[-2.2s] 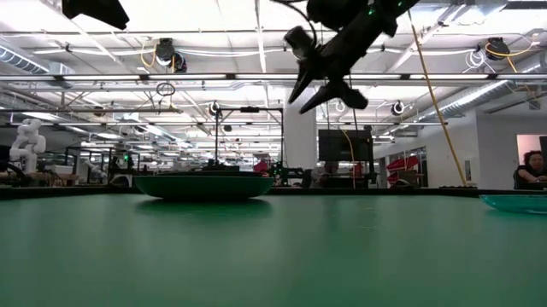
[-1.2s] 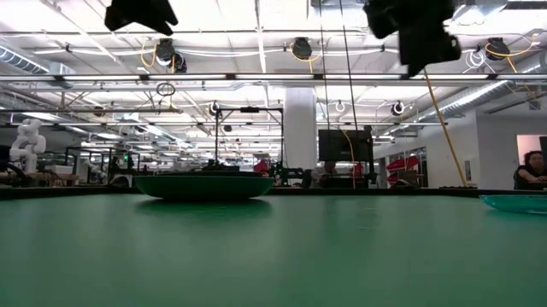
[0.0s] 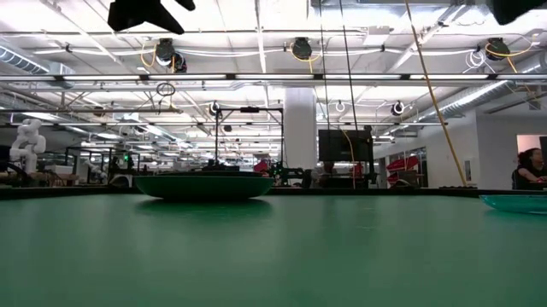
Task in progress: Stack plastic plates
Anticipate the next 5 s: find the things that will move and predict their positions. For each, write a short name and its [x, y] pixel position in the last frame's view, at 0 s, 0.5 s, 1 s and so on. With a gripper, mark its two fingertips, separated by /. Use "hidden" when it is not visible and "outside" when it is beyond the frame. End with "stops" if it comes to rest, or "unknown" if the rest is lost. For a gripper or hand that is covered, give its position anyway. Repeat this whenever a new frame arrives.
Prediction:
translucent pink plate: hidden hidden hidden hidden hidden hidden [511, 36] [453, 10] [357, 26] [319, 35] [288, 37]
robot's left gripper: [183, 34]/[193, 11] [181, 35]/[190, 11] [181, 34]/[189, 9] [181, 34]/[190, 9] [181, 34]/[190, 9] [184, 35]/[194, 13] [186, 40]/[197, 19] [204, 32]/[216, 7] [188, 18]/outside [180, 28]/[188, 11] [213, 22]/[219, 3]
robot's right gripper: outside outside outside outside outside outside outside [538, 38]/[539, 38] [407, 60]/[407, 60] [353, 57]/[353, 57] [325, 57]/[325, 57]

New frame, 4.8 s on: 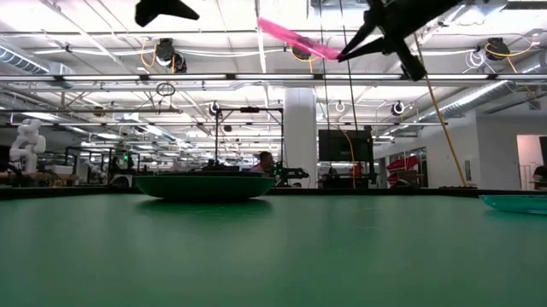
translucent pink plate: [299, 39] [274, 35] [269, 26] [267, 25] [260, 30] [221, 79] [193, 121] [195, 146] [192, 151] [190, 156] [194, 160]
robot's left gripper: [201, 18]/outside [224, 14]/outside [231, 30]/[240, 13] [245, 19]/[246, 18] [242, 24]/[242, 24] [194, 73]/[195, 73] [171, 111]/[172, 111] [179, 137]/[183, 134] [172, 144]/[189, 136] [173, 145]/[194, 137] [166, 156]/[188, 151]
robot's right gripper: [340, 60]/[340, 60] [313, 52]/[313, 52] [308, 43]/[308, 43] [306, 40]/[308, 42] [325, 46]/[335, 58] [356, 42]/[367, 57] [357, 41]/[368, 57] [360, 44]/[370, 59] [367, 51]/[377, 65] [376, 58]/[386, 71] [410, 74]/[420, 84]

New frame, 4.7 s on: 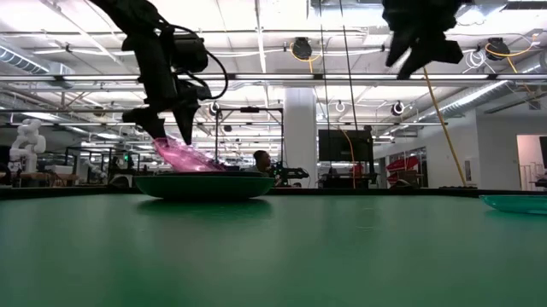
translucent pink plate: [189, 159] [198, 161] [204, 168] [206, 176] stops
translucent teal plate: [526, 204] [526, 204] [526, 204] [526, 204] [526, 204] [526, 204] [526, 204] [526, 204] [526, 204] [514, 195] [499, 185]
robot's left gripper: [169, 151]/[189, 145] [172, 154]/[194, 149] [176, 158]/[198, 156] [190, 151]/[206, 146] [188, 167]/[202, 164] [196, 171]/[212, 168] [219, 151]/[235, 143] [257, 105]/[272, 91] [252, 102]/[268, 85] [245, 101]/[266, 85] [246, 98]/[268, 83]
robot's right gripper: [389, 66]/[399, 77] [411, 73]/[421, 83] [395, 74]/[408, 84] [380, 64]/[396, 76] [452, 85]/[473, 91] [472, 95]/[494, 100] outside outside outside outside outside

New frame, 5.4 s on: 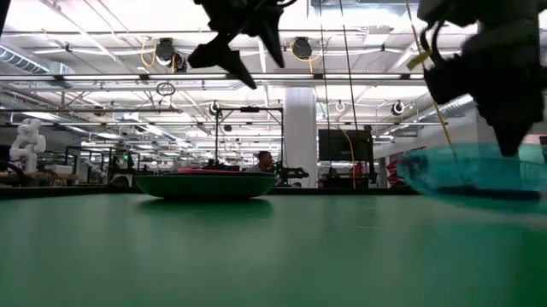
translucent teal plate: [487, 177] [386, 106] [361, 85] [338, 72] [337, 99] [351, 151] [364, 203] [364, 204] [364, 204] [378, 204] [376, 185]
robot's left gripper: [256, 88]/[282, 67] [283, 61]/[308, 30] [287, 75]/[315, 49] [287, 79]/[309, 58] [295, 71]/[302, 65] [291, 56]/[296, 51] [269, 94]/[273, 90] [258, 161]/[280, 153] [281, 182]/[303, 175] [291, 199]/[305, 195] [299, 208]/[305, 206]
robot's right gripper: [507, 148]/[507, 148] [415, 100]/[415, 100] [394, 85]/[394, 85] [371, 68]/[371, 68] [369, 66]/[370, 68] [394, 79]/[398, 88] [412, 92]/[418, 103] [428, 94]/[434, 107] [463, 77]/[467, 91] [460, 78]/[465, 92] [458, 77]/[462, 91]

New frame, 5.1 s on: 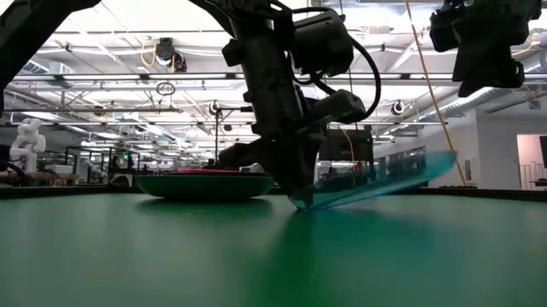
translucent teal plate: [374, 181] [356, 163] [339, 146] [306, 128] [270, 109] [249, 108] [235, 113] [226, 125] [222, 145] [220, 167] [217, 175]
robot's left gripper: [299, 207]/[305, 206] [323, 177]/[323, 177] [304, 129]/[304, 129] [271, 110]/[271, 110] [245, 97]/[245, 97] [229, 104]/[229, 104] [220, 110]/[220, 110] [213, 111]/[213, 111] [204, 137]/[204, 137] [207, 142]/[214, 138] [210, 158]/[215, 156]
robot's right gripper: [456, 78]/[461, 92] [454, 77]/[459, 91] [447, 79]/[453, 92] [438, 73]/[444, 87] [418, 65]/[425, 79] [411, 61]/[415, 73] [409, 68]/[410, 72] [407, 70]/[407, 70] [405, 71]/[405, 71] [400, 65]/[400, 65] [400, 65]/[400, 65]

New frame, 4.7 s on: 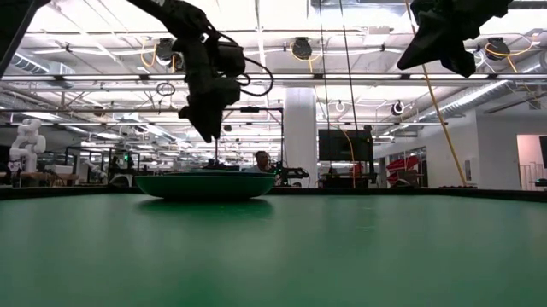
translucent teal plate: [218, 176] [216, 175] [216, 175] [215, 174] [205, 174] stops
robot's left gripper: [210, 143]/[217, 139] [208, 167]/[212, 166] [216, 170]/[220, 169] [224, 176]/[228, 175] [231, 182]/[235, 182] [231, 182]/[236, 182] [256, 115]/[260, 113] outside outside outside [172, 32]/[172, 32]
robot's right gripper: [400, 65]/[400, 65] [400, 65]/[400, 65] [401, 66]/[401, 67] [401, 67]/[401, 67] [401, 66]/[401, 66] [402, 65]/[402, 65] [398, 53]/[398, 53] [382, 22]/[382, 22] outside outside [424, 11]/[424, 11]

